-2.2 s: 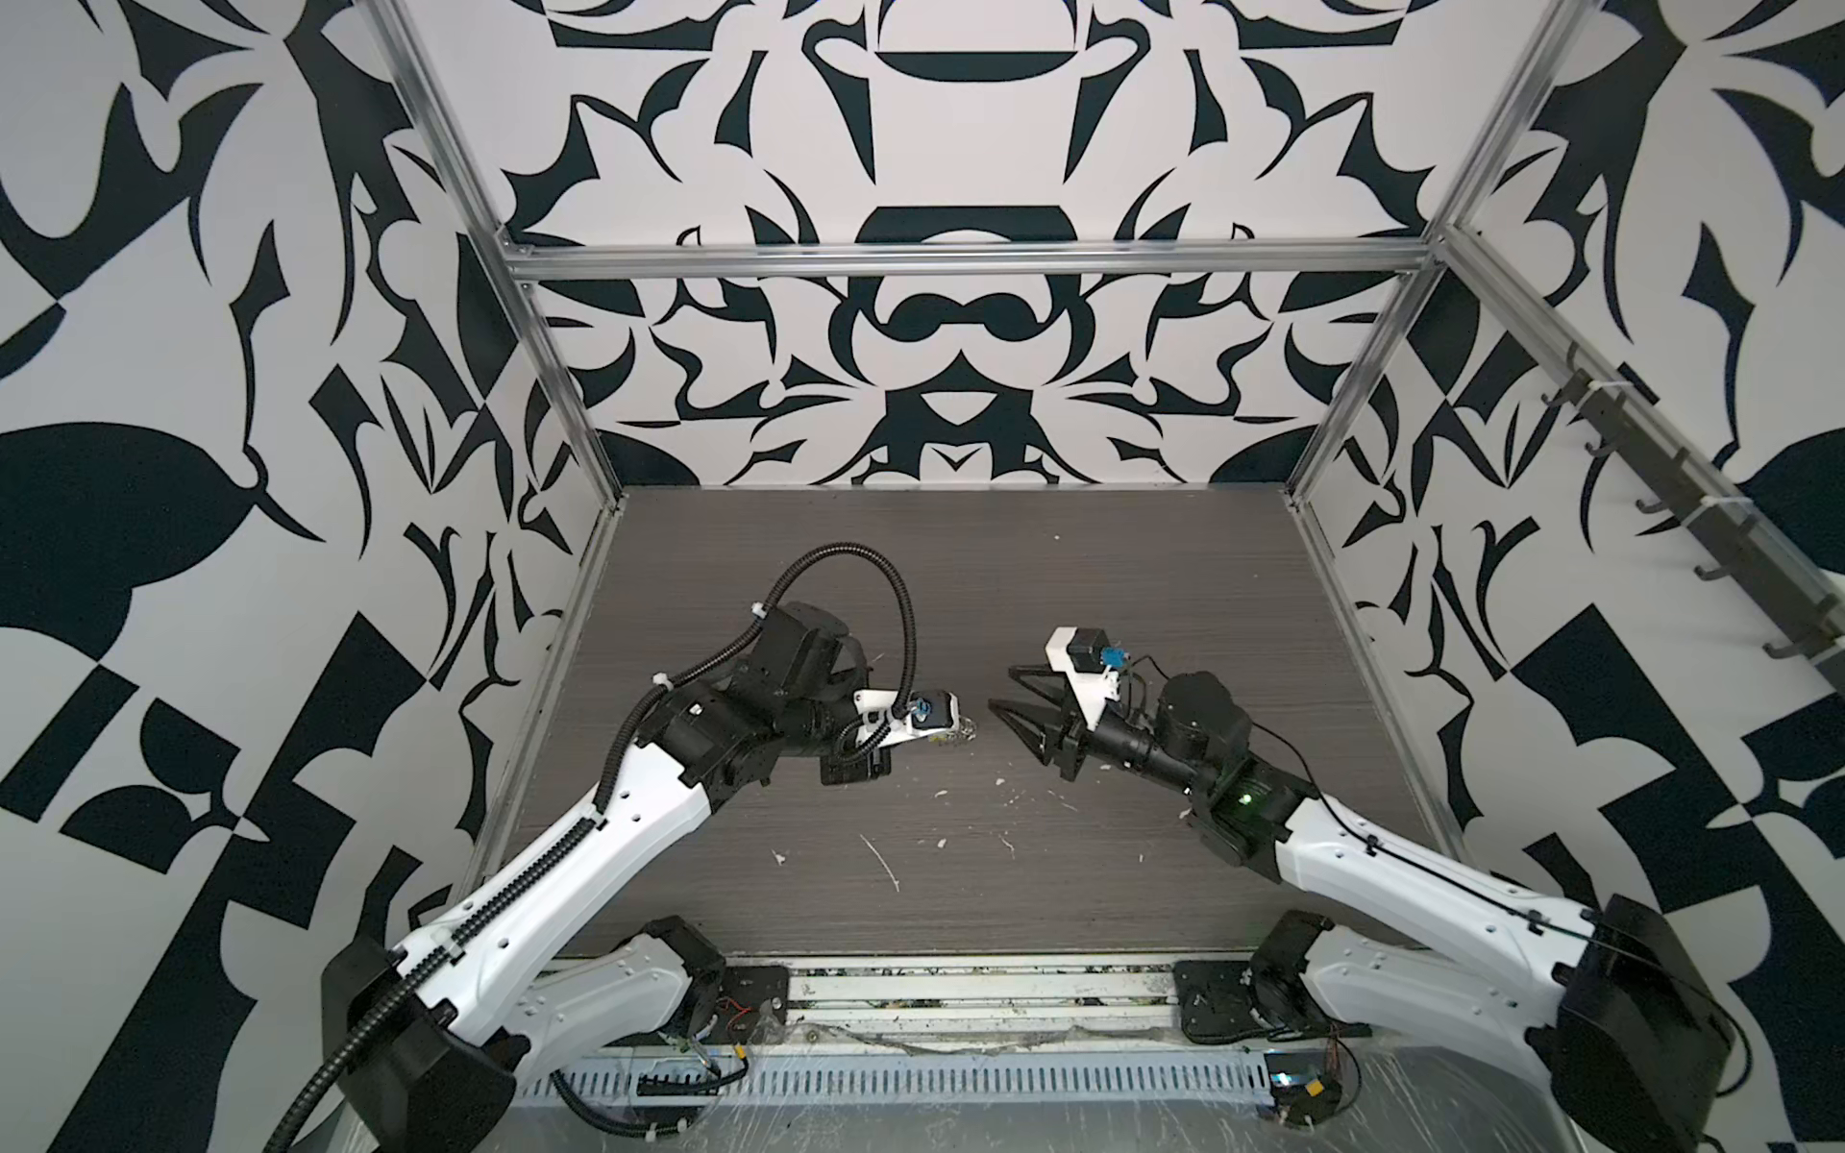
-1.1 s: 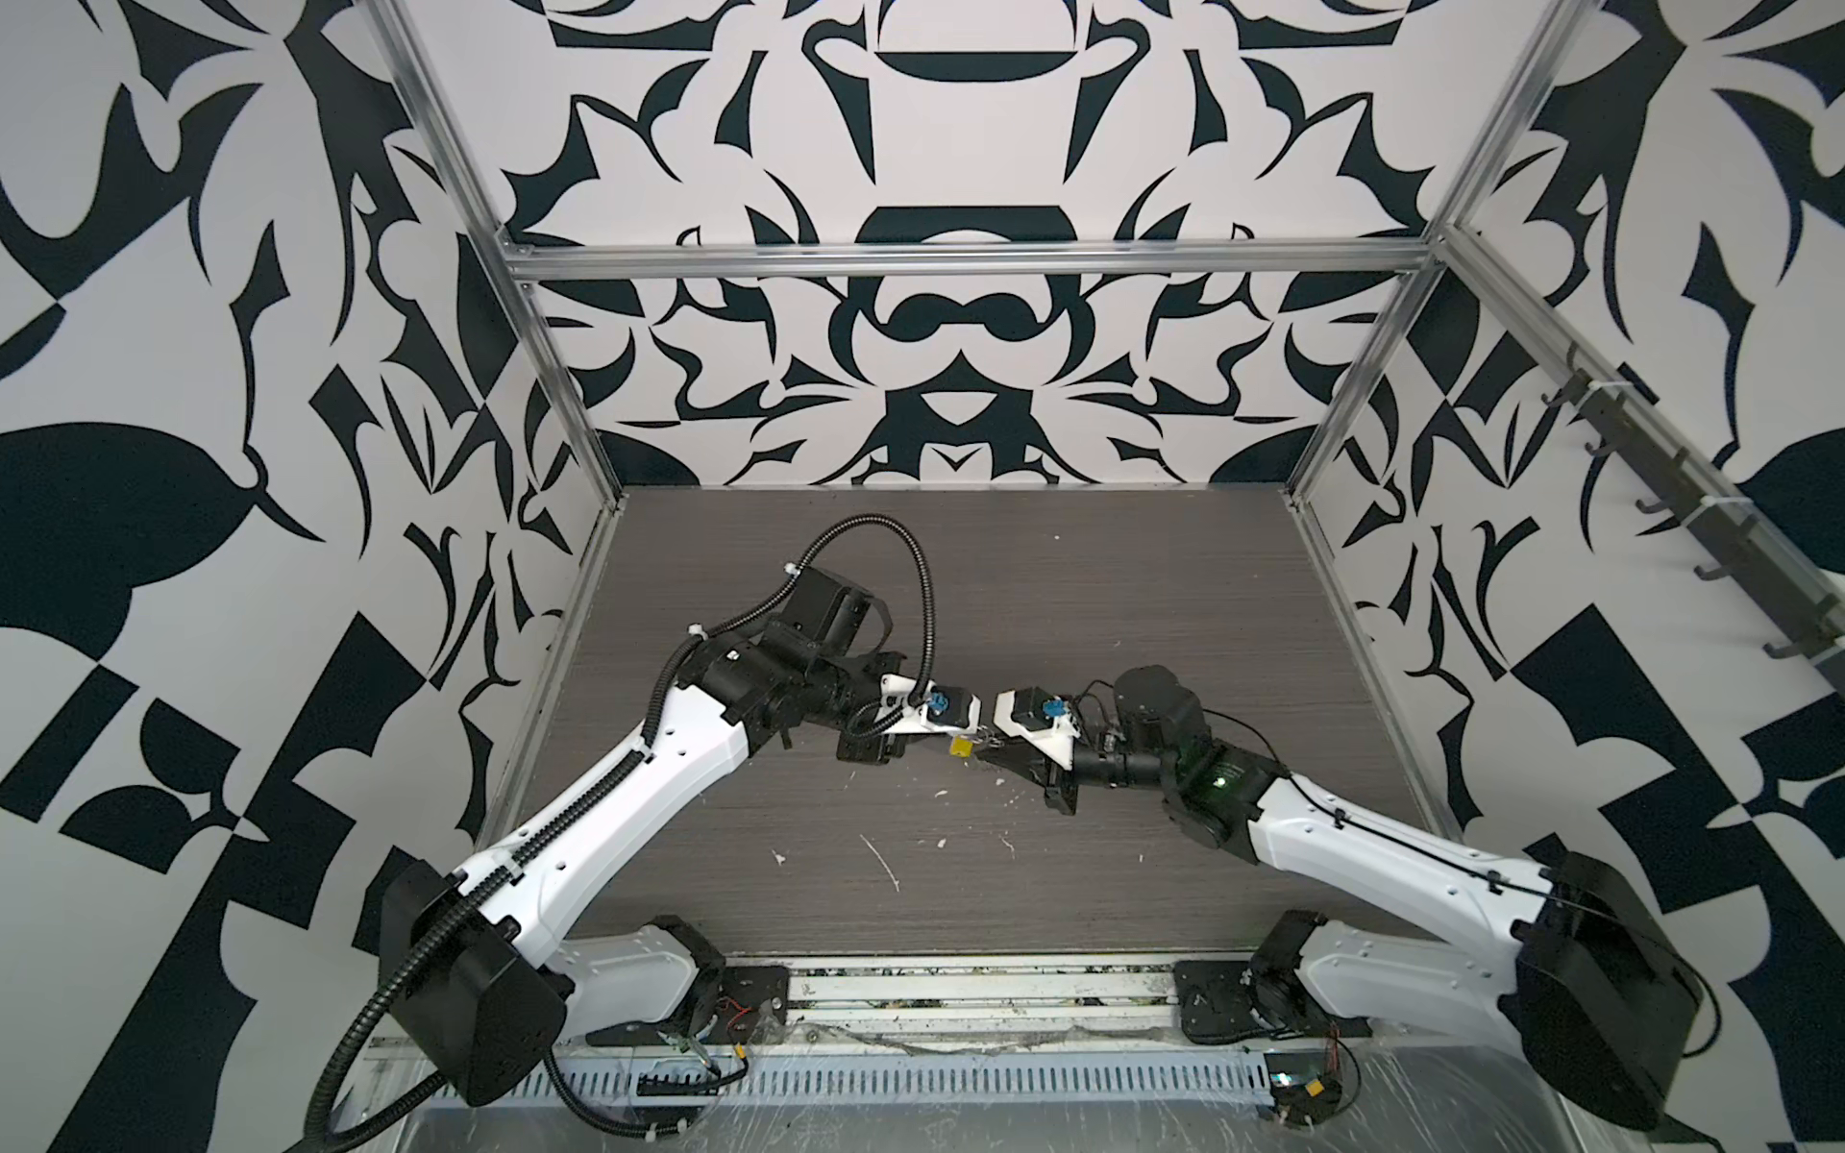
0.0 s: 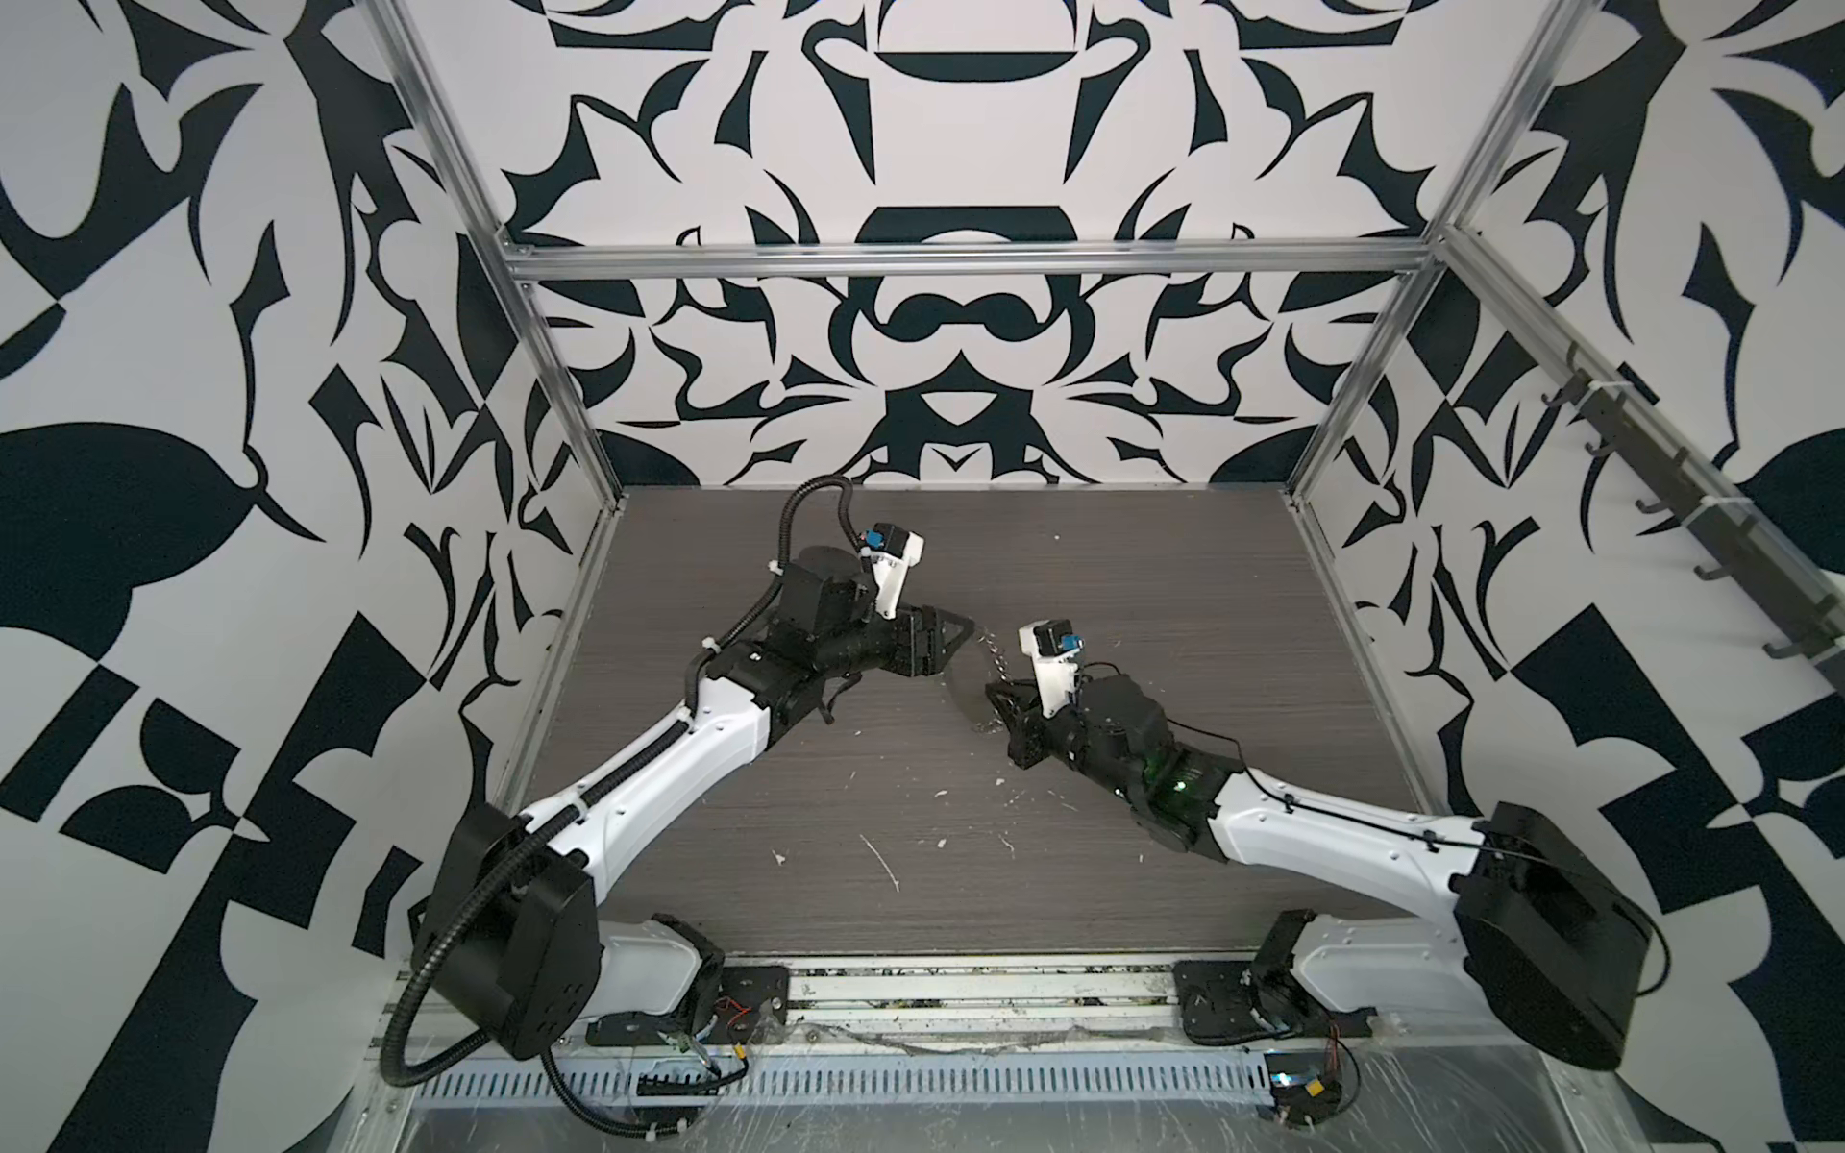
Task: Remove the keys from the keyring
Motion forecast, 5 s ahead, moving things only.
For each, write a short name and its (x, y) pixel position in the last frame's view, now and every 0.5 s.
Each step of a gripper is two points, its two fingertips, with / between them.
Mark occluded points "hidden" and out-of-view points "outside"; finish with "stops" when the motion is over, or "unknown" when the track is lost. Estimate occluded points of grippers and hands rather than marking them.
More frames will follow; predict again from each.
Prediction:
large metal keyring with small rings: (974, 666) (980, 654) (972, 626) (974, 601) (969, 597) (958, 597) (953, 593) (946, 591) (928, 591) (925, 609) (920, 614)
yellow-capped key: (1003, 686) (989, 672) (974, 649) (985, 627) (980, 623) (959, 636) (951, 634) (944, 633) (931, 629) (928, 650) (926, 657)
robot's left gripper: (937, 619)/(974, 628) (956, 616)/(993, 614) (948, 611)/(987, 604) (936, 615)/(978, 603) (949, 606)/(984, 592) (957, 602)/(983, 591) (940, 593)/(964, 581) (945, 588)/(949, 587) (931, 581)/(934, 580) (927, 601)/(931, 600) (924, 605)/(928, 604)
robot's right gripper: (990, 686)/(994, 684) (979, 680)/(983, 677) (979, 665)/(984, 662) (992, 640)/(997, 637) (982, 637)/(987, 635) (955, 642)/(960, 639) (952, 634)/(956, 632) (944, 643)/(966, 628) (1026, 629)/(1076, 589) (959, 686)/(974, 647) (926, 677)/(934, 651)

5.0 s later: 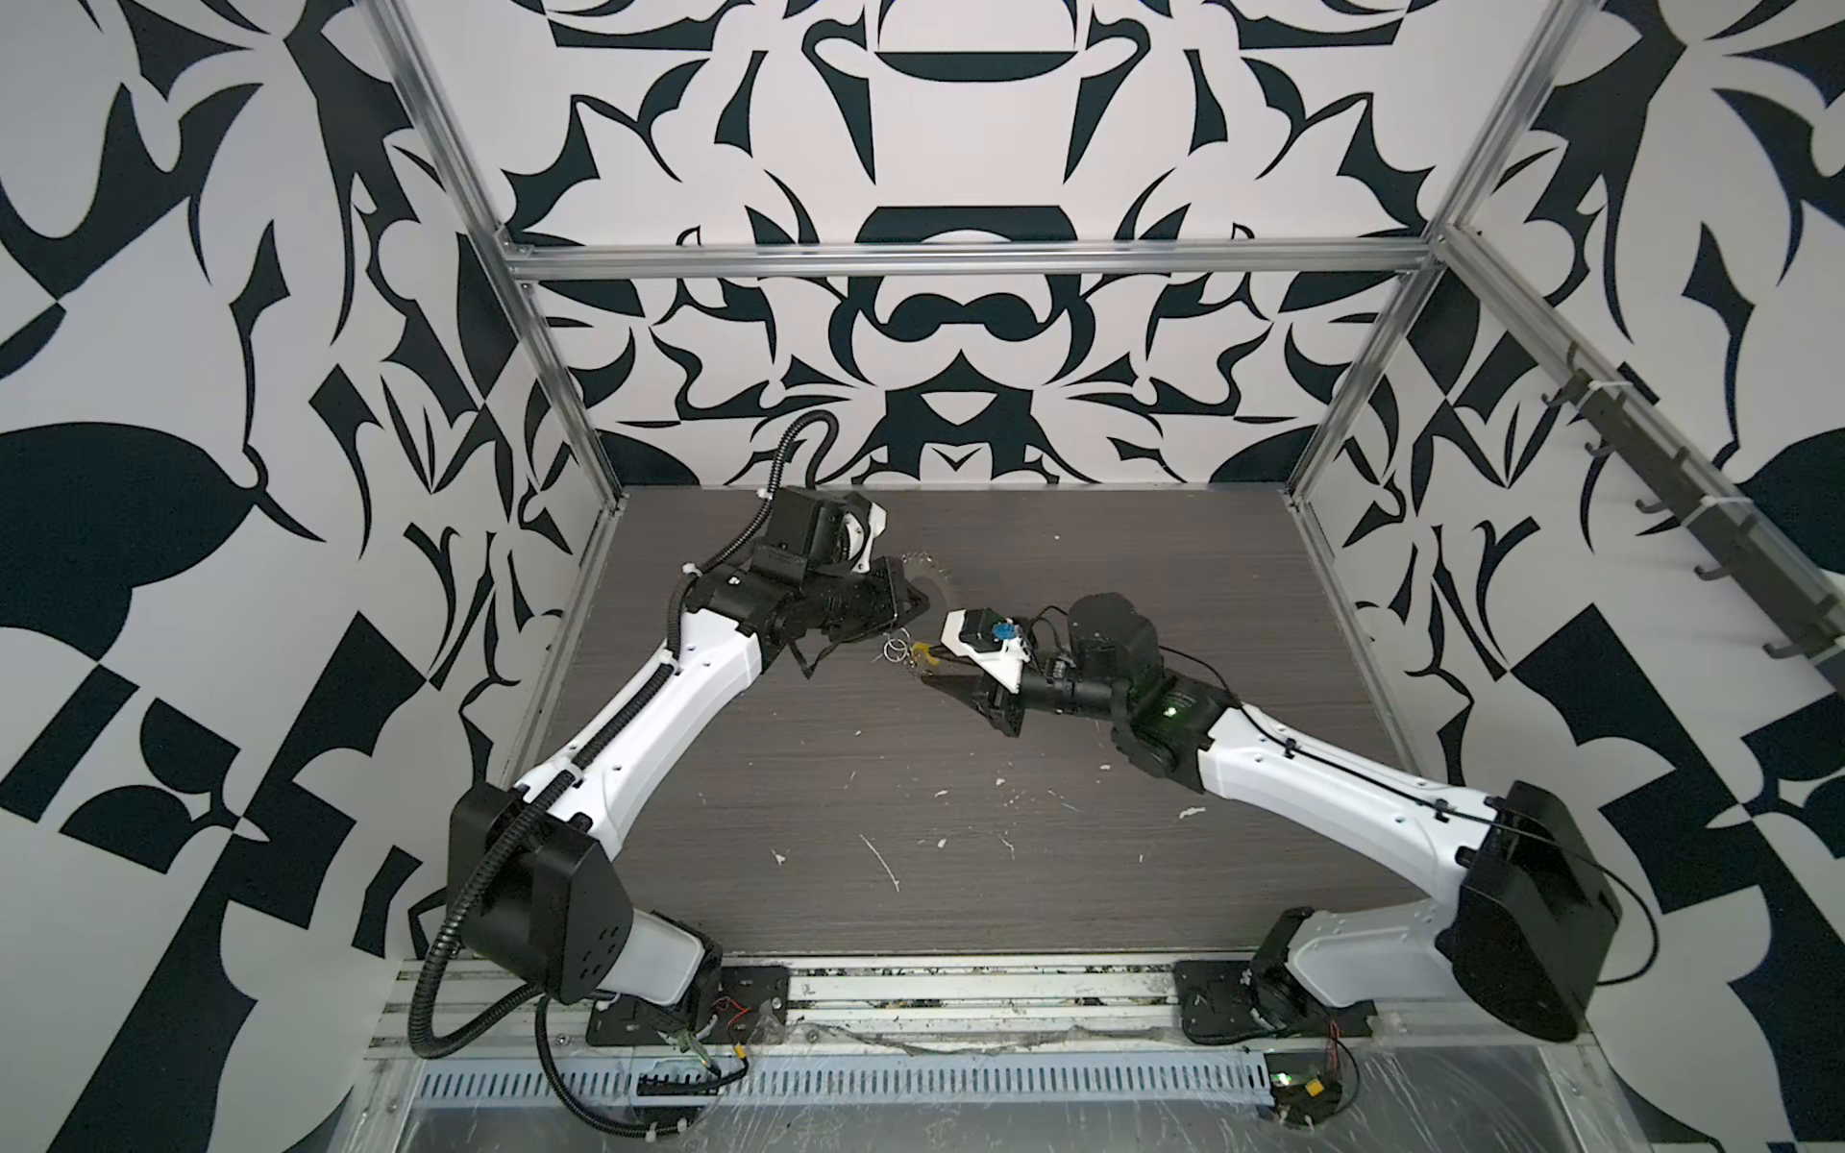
large metal keyring with small rings: (920, 614) (917, 614) (914, 617) (911, 635) (908, 655) (910, 643) (920, 649) (934, 668) (941, 672) (945, 702) (944, 669)
robot's left gripper: (924, 605)/(928, 604) (924, 607)/(927, 606) (923, 610)/(927, 609) (920, 612)/(924, 611) (907, 615)/(933, 606) (883, 613)/(907, 622) (910, 666)/(918, 676) (925, 674)/(926, 675) (931, 673)/(931, 674) (926, 640)/(934, 655) (935, 643)/(937, 645)
robot's right gripper: (925, 677)/(932, 652) (911, 662)/(917, 644) (907, 662)/(912, 643) (910, 653)/(911, 652) (918, 647)/(918, 646) (927, 643)/(927, 642) (932, 637)/(932, 636) stops

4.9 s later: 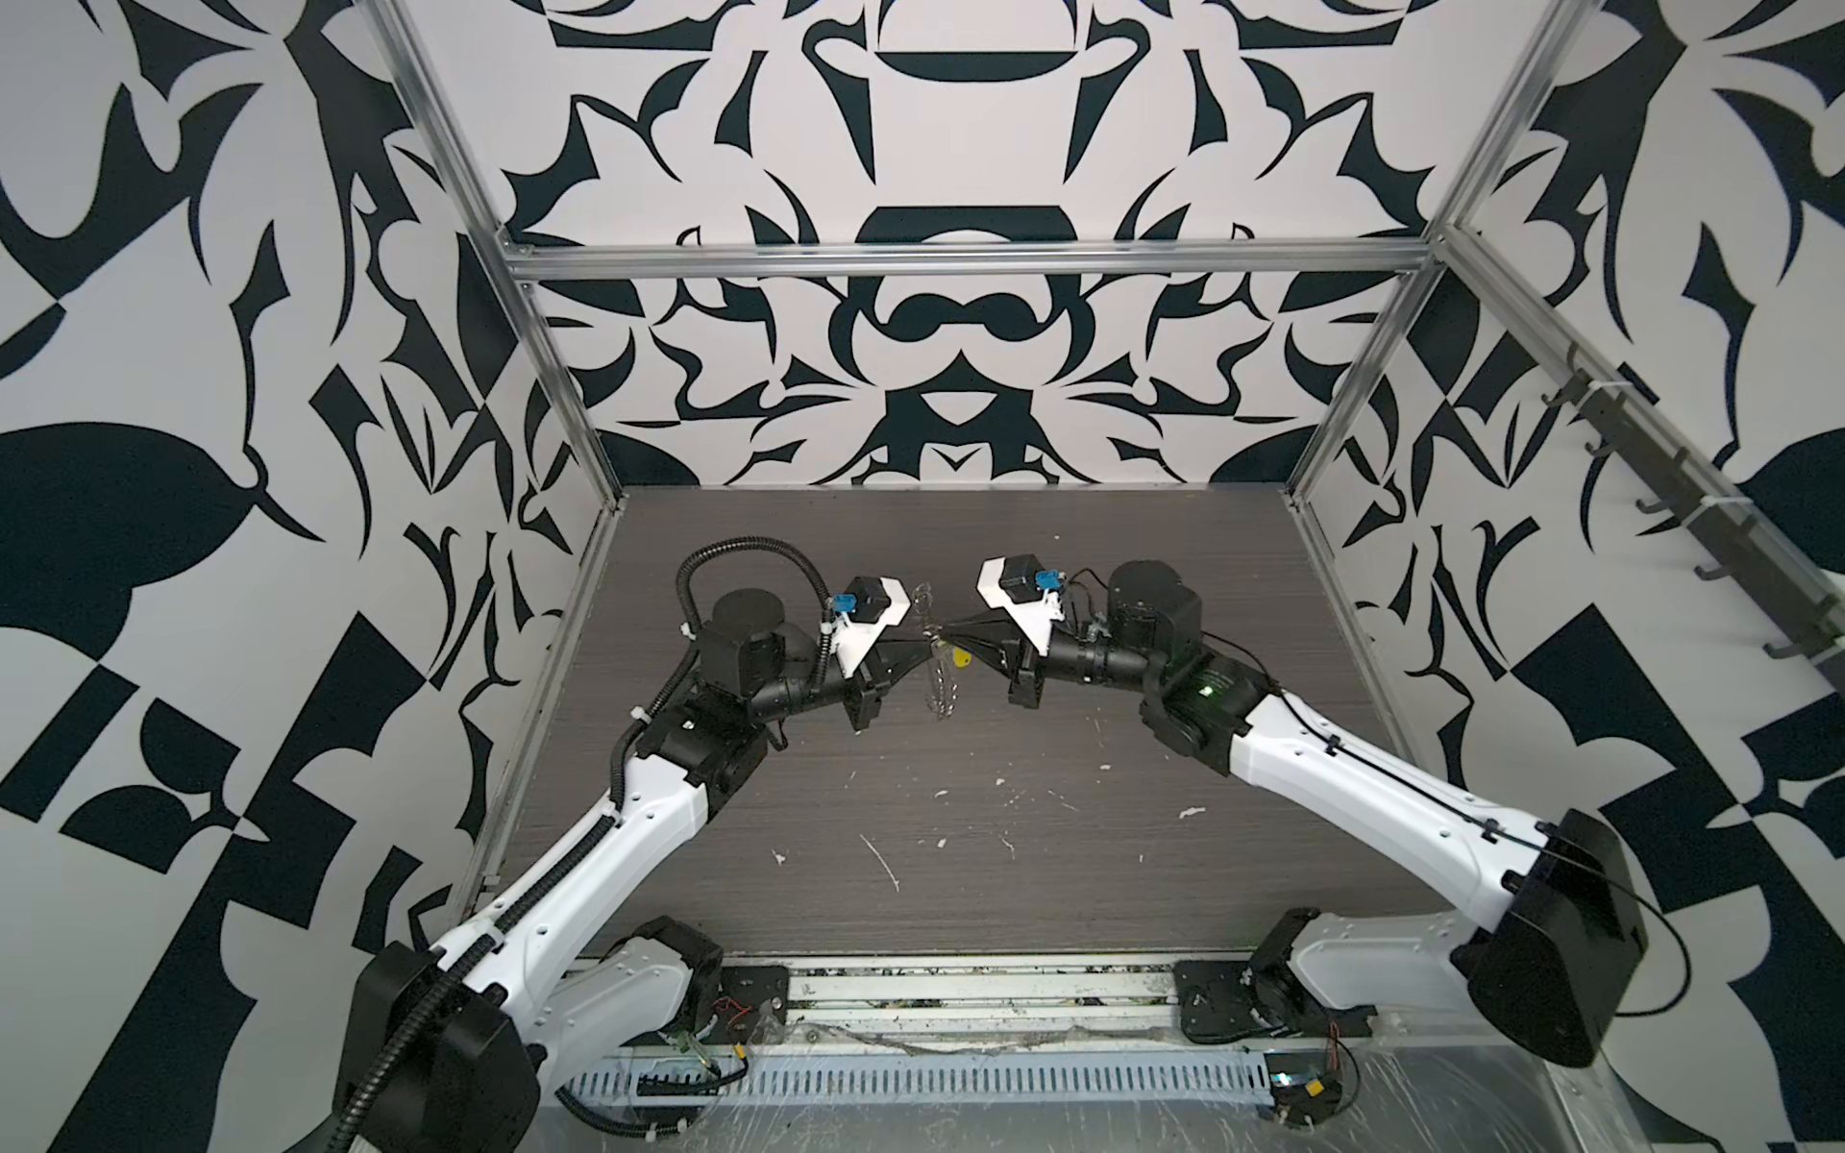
large metal keyring with small rings: (943, 663) (949, 695) (946, 700) (951, 697) (951, 685) (949, 688) (951, 699) (952, 682) (956, 679) (961, 688) (965, 702)

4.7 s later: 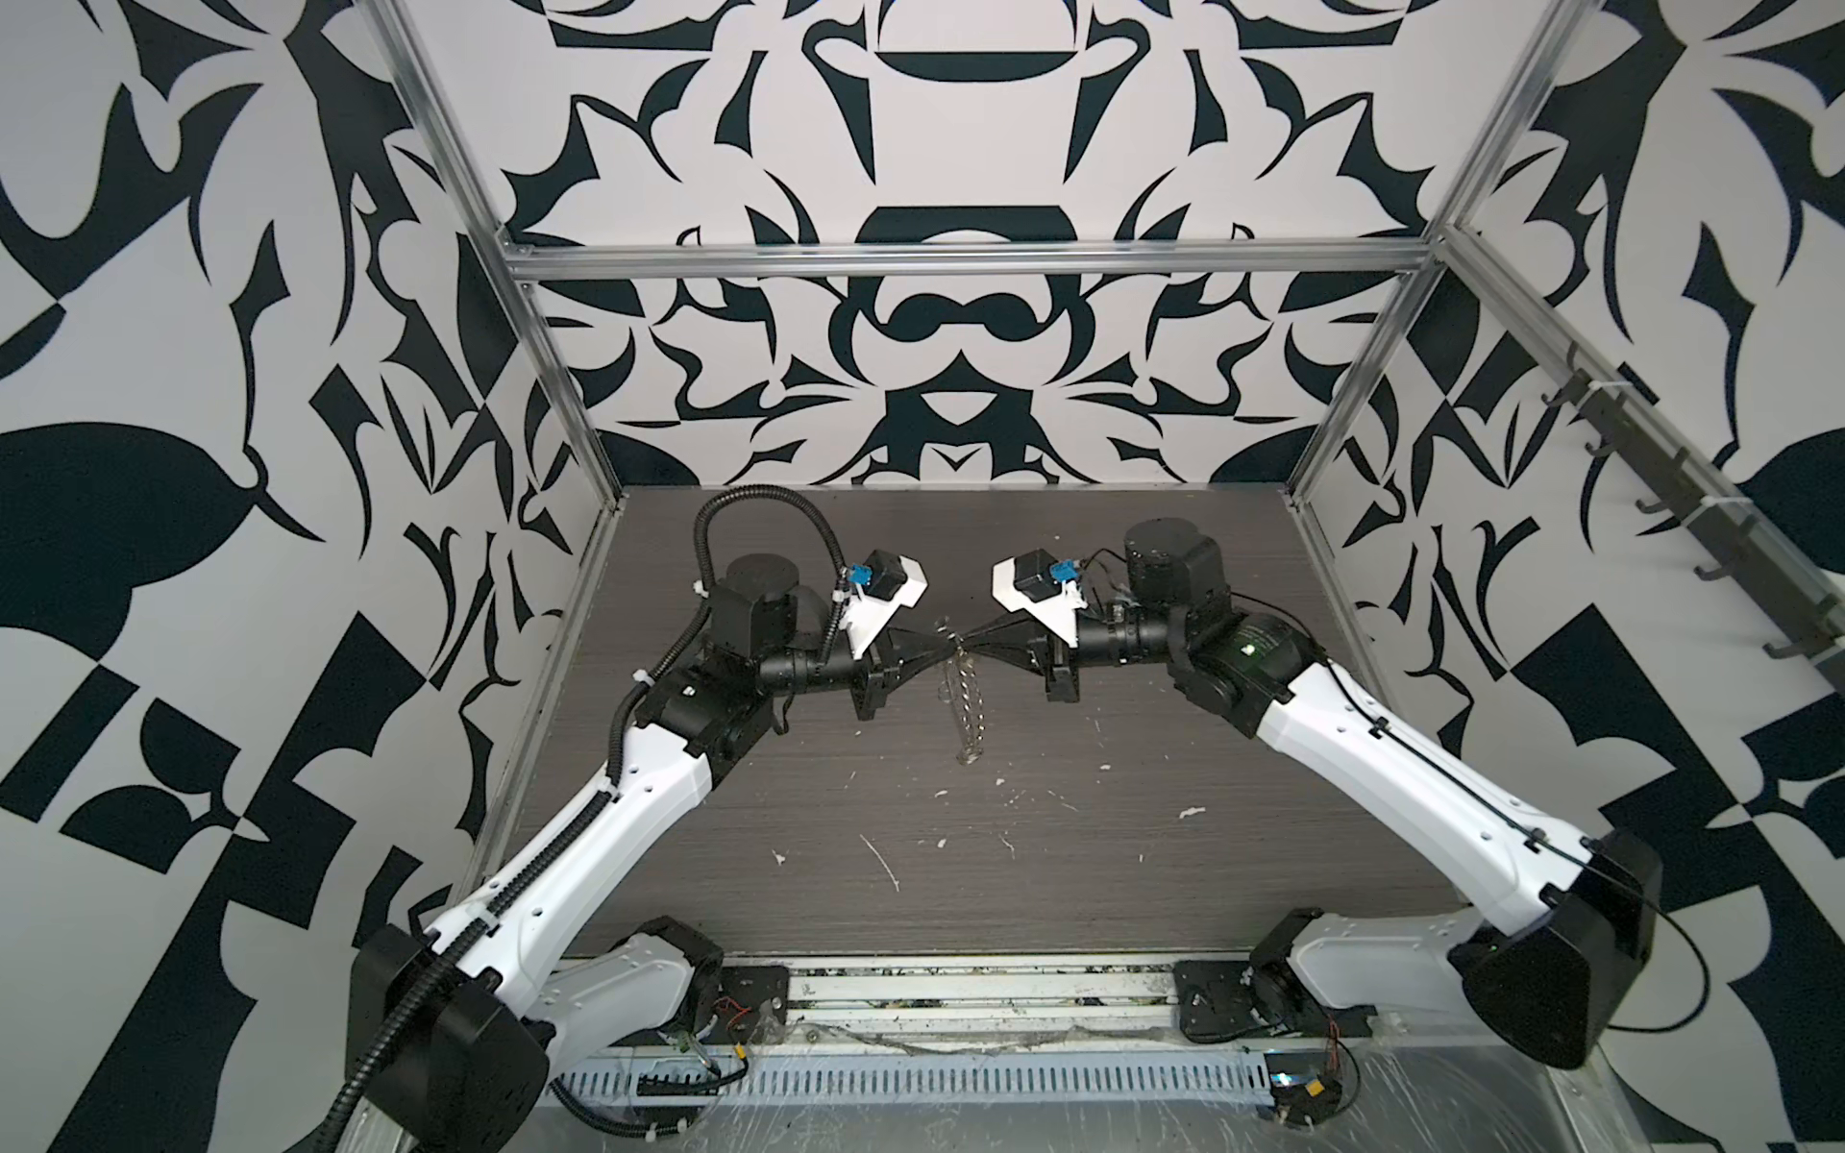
large metal keyring with small rings: (963, 695) (966, 706) (966, 706) (969, 708) (982, 709) (974, 712) (966, 718) (972, 715) (966, 692) (962, 643) (973, 679)
yellow-capped key: (966, 643) (969, 646) (973, 654) (979, 660) (985, 660) (987, 673) (987, 689) (989, 695) (980, 666) (985, 642) (992, 647)
robot's right gripper: (960, 647)/(960, 646) (962, 652)/(962, 651) (973, 654)/(974, 653) (982, 660)/(982, 658) (986, 662)/(986, 661) (979, 670)/(979, 669) (972, 671)/(972, 670) (971, 684)/(971, 683) (971, 671)/(971, 670) (977, 720)/(976, 703) (1000, 723)/(1005, 689)

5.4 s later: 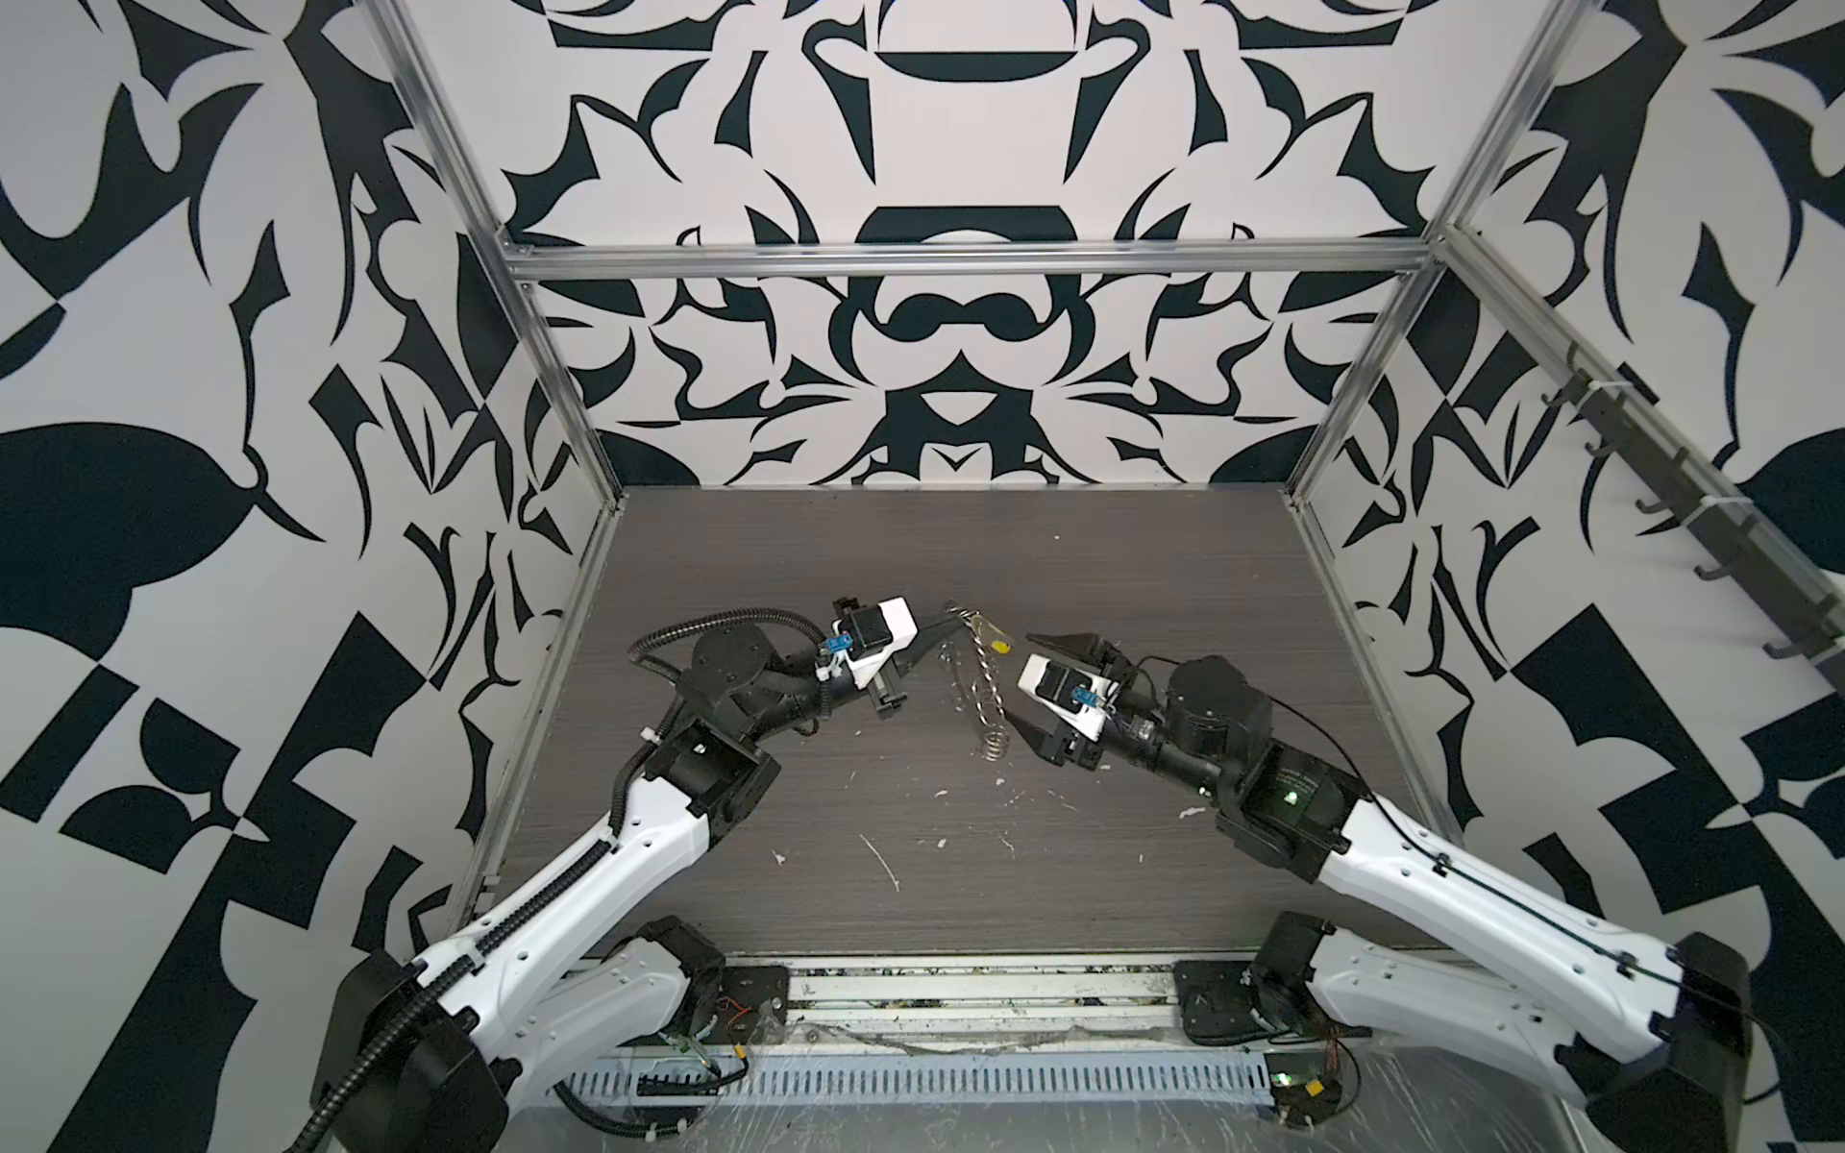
large metal keyring with small rings: (977, 686) (966, 649) (966, 631) (972, 649) (969, 649) (966, 637) (968, 637) (973, 642) (955, 635) (960, 623) (979, 628)
yellow-capped key: (995, 640) (983, 634) (983, 620) (989, 614) (989, 614) (987, 613) (991, 609) (982, 606) (969, 602) (954, 617) (957, 620)
robot's right gripper: (997, 704)/(1029, 638) (991, 651)/(1046, 585) (974, 627)/(1040, 567) (983, 608)/(1055, 552) (988, 607)/(1063, 551) (993, 601)/(1071, 547) (991, 590)/(1073, 538) (984, 576)/(1068, 521) (967, 595)/(1044, 527) (961, 609)/(1034, 534) (953, 632)/(1018, 548)

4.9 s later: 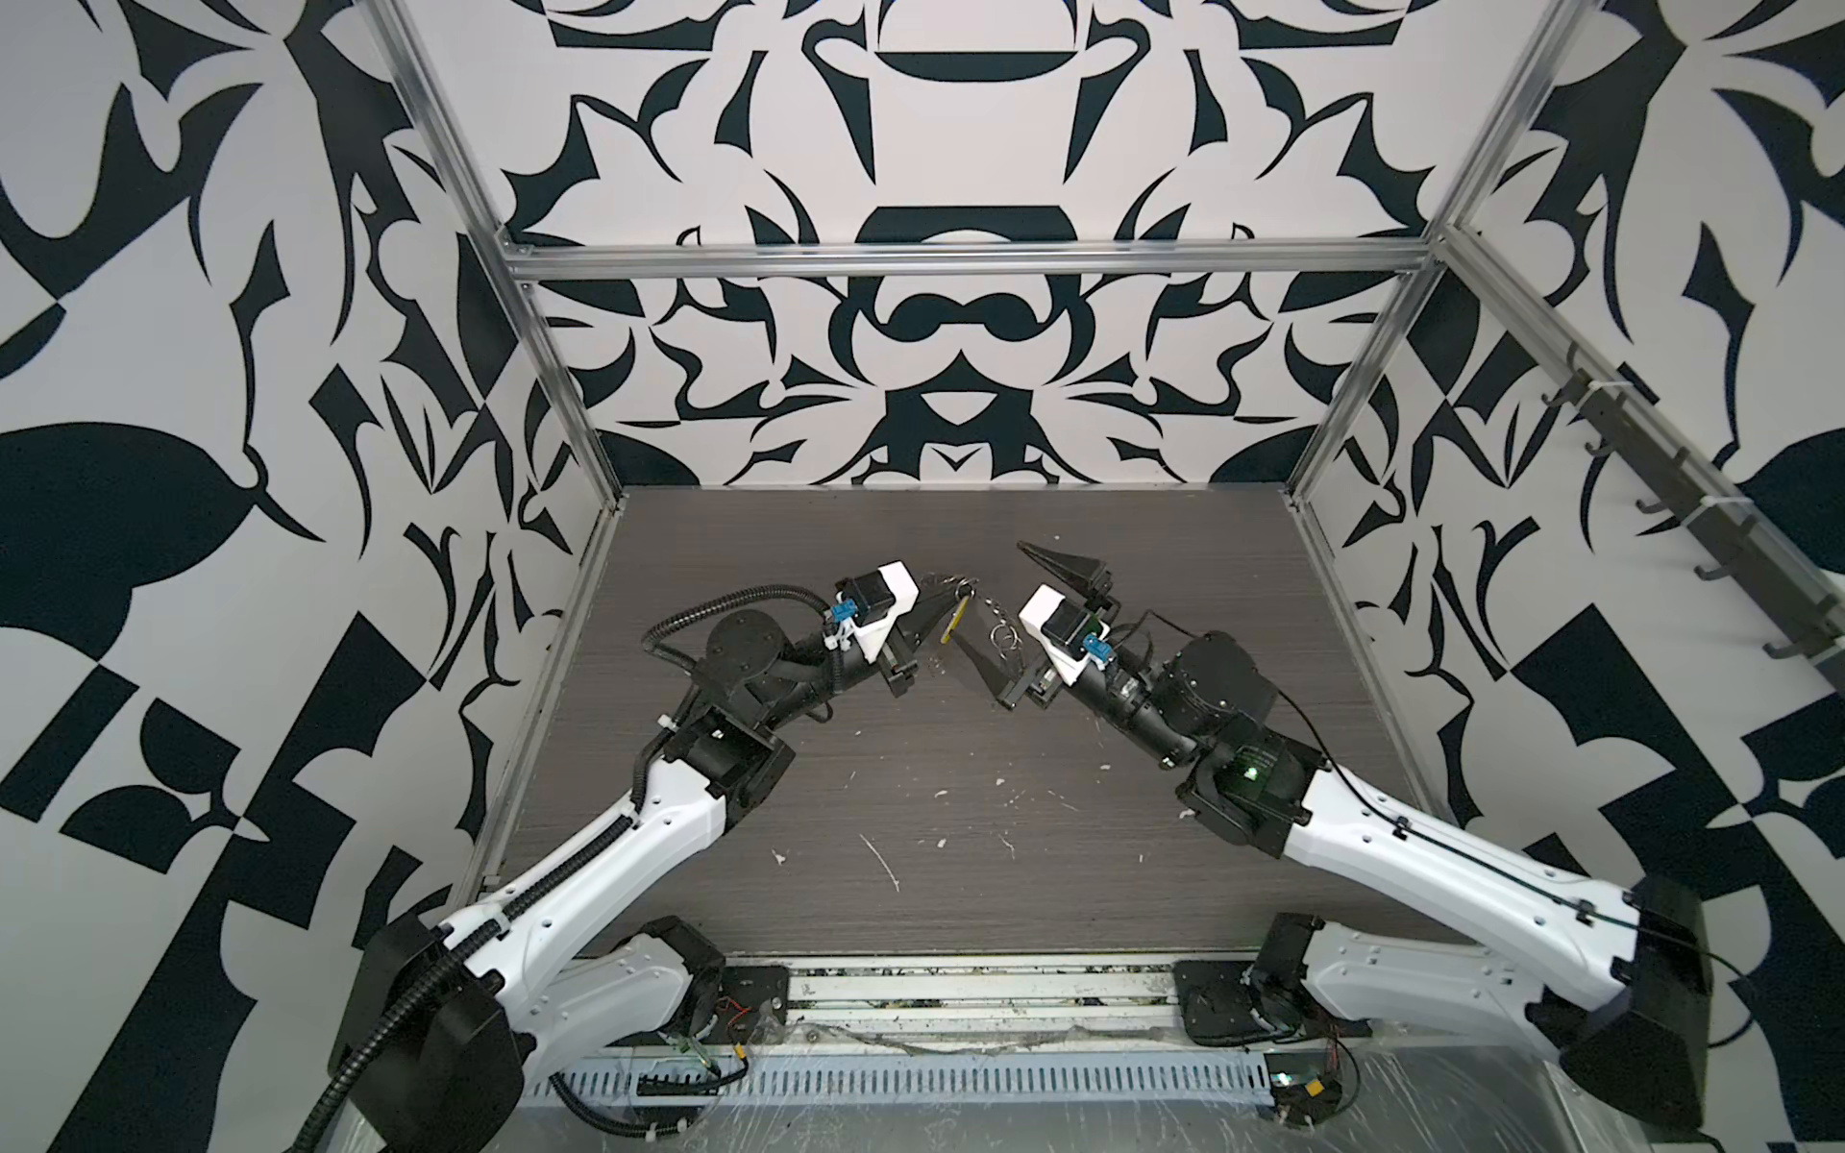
large metal keyring with small rings: (980, 626) (975, 648) (986, 680) (986, 712) (986, 713) (986, 714) (984, 705) (987, 700) (986, 703) stops
yellow-capped key: (954, 617) (972, 639) (983, 670) (977, 695) (977, 699) (977, 702) (983, 694) (982, 685) stops
robot's left gripper: (966, 587)/(967, 588) (973, 599)/(974, 600) (979, 640)/(979, 641) (977, 657)/(978, 658) (978, 660)/(979, 662) (979, 662)/(979, 664) (963, 644)/(971, 667) (947, 626)/(966, 663) (968, 641)/(978, 661) (972, 654)/(973, 655) (962, 651)/(963, 652)
robot's right gripper: (953, 628)/(1018, 546) (991, 642)/(1036, 542) (999, 641)/(1003, 609) (998, 657)/(998, 636) (989, 667)/(988, 648) stops

